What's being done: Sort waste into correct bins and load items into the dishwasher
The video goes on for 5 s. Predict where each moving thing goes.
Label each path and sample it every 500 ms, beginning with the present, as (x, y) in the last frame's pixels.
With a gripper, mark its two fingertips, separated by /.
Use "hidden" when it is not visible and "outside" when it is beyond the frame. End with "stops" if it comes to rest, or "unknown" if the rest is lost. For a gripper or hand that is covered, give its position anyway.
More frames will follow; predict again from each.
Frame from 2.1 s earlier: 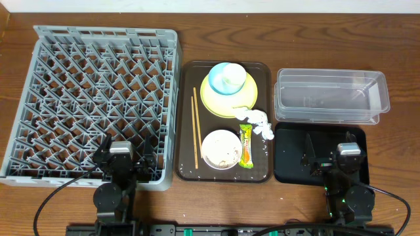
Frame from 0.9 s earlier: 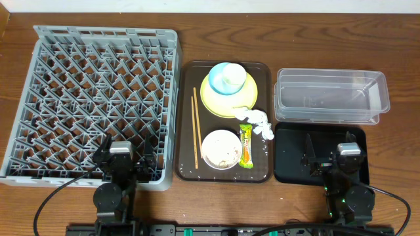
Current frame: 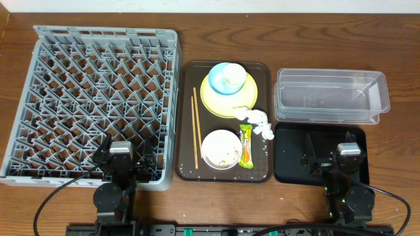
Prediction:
white bowl: (221, 149) (221, 149) (221, 149) (221, 149) (221, 149) (221, 149) (221, 149) (225, 149) (232, 149) (239, 150) (244, 151)
green and yellow snack wrapper: (245, 146) (245, 146) (245, 146) (245, 146) (245, 146) (245, 146) (245, 146) (248, 145) (254, 145) (260, 144) (264, 143)
rice and food scraps: (222, 151) (222, 151) (222, 151) (222, 151) (222, 151) (222, 151) (222, 151) (225, 151) (232, 151) (239, 151) (245, 152)
robot's left gripper: (110, 133)/(146, 133) (111, 133)/(146, 133) (107, 128)/(144, 128) (113, 110)/(153, 119) (149, 106)/(168, 102) (172, 124)/(186, 122) (191, 134)/(192, 134) (191, 146)/(192, 146) (205, 150)/(207, 150) (217, 150)/(219, 150) (196, 136)/(200, 137)

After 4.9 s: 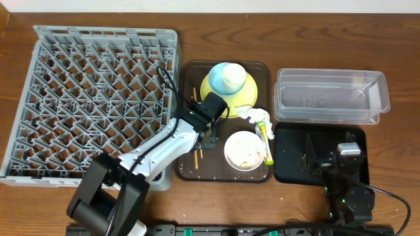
wooden chopstick: (194, 132) (194, 132) (190, 133) (193, 134) (194, 134) (196, 133) (199, 130) (196, 132) (178, 100) (157, 96) (159, 100)
robot's left gripper: (198, 139)/(203, 139) (192, 129)/(196, 129) (189, 133)/(195, 133) (192, 133)/(200, 134) (196, 135)/(203, 135) (197, 138)/(203, 138) (198, 139)/(202, 139) (196, 140)/(197, 140) (177, 104)/(179, 104) (157, 100)/(159, 100) (157, 102)/(163, 103)

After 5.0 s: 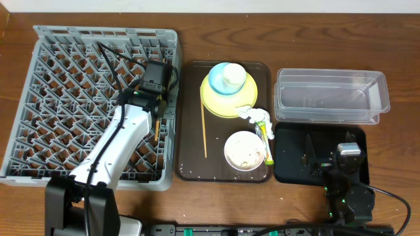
wooden chopstick: (159, 100) (160, 111) stops
wooden chopstick: (203, 122) (203, 122) (203, 122) (203, 122) (203, 122) (199, 122) (197, 123) (195, 123) (194, 123) (194, 124) (191, 122)
robot's left gripper: (157, 102)/(163, 103) (153, 104)/(162, 104) (186, 110)/(197, 110) (200, 110)/(211, 110) (198, 116)/(208, 116) (197, 119)/(202, 119) (191, 132)/(196, 132) (192, 122)/(200, 122) (192, 119)/(201, 119) (194, 119)/(197, 119) (193, 123)/(194, 123)

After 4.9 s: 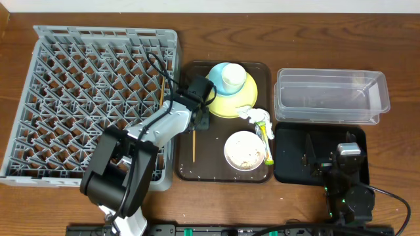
wooden chopstick: (194, 125) (178, 112) (163, 107) (161, 115) (165, 123) stops
robot's left gripper: (194, 121)/(195, 121) (185, 105)/(187, 105) (156, 101)/(158, 101) (161, 108)/(162, 108) (157, 109)/(165, 110) (137, 97)/(168, 99) (133, 96)/(167, 98) stops
robot's right gripper: (308, 135)/(344, 133) (308, 135)/(344, 133) (308, 135)/(344, 133) (308, 135)/(344, 133) (308, 135)/(344, 133) (308, 135)/(344, 133) (306, 135)/(342, 133) (283, 149)/(309, 140) (294, 145)/(327, 145) (272, 138)/(281, 138) (227, 160)/(236, 155)

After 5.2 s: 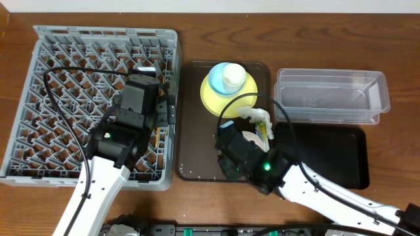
white bowl: (244, 151) (244, 151) (244, 151) (244, 152) (242, 154) (242, 155) (241, 155) (265, 146) (297, 135) (316, 141) (327, 149)
rice and food scraps: (245, 152) (245, 152) (245, 152) (244, 153) (243, 155) hidden hidden hidden hidden hidden (337, 169)
robot's right gripper: (224, 159)/(233, 154) (223, 160)/(233, 154) (224, 164)/(231, 161) (225, 167)/(229, 165) (226, 167)/(226, 167) (226, 171)/(228, 169) (226, 168)/(226, 168) (229, 142)/(229, 142) (282, 128)/(282, 128) (311, 136)/(311, 136) (330, 144)/(330, 144)

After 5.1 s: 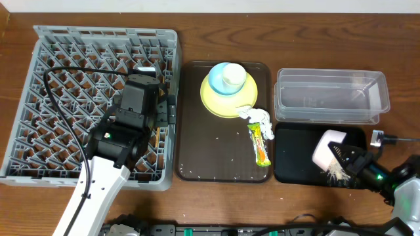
white bowl: (329, 150) (321, 142) (316, 136) (315, 136) (313, 138) (316, 134) (318, 131) (275, 123) (236, 146) (221, 148) (215, 146)
rice and food scraps: (337, 169) (328, 168) (322, 166) (323, 166) (323, 166) (323, 164) stops
robot's right gripper: (330, 144)/(330, 144) (326, 140)/(326, 140) (318, 135)/(318, 135) (321, 132)/(321, 132) (321, 132)/(321, 132) (325, 127)/(325, 127) (326, 125)/(326, 125) (283, 114)/(283, 114) (216, 157)/(216, 157) (205, 156)/(213, 151) (230, 142)/(246, 136)

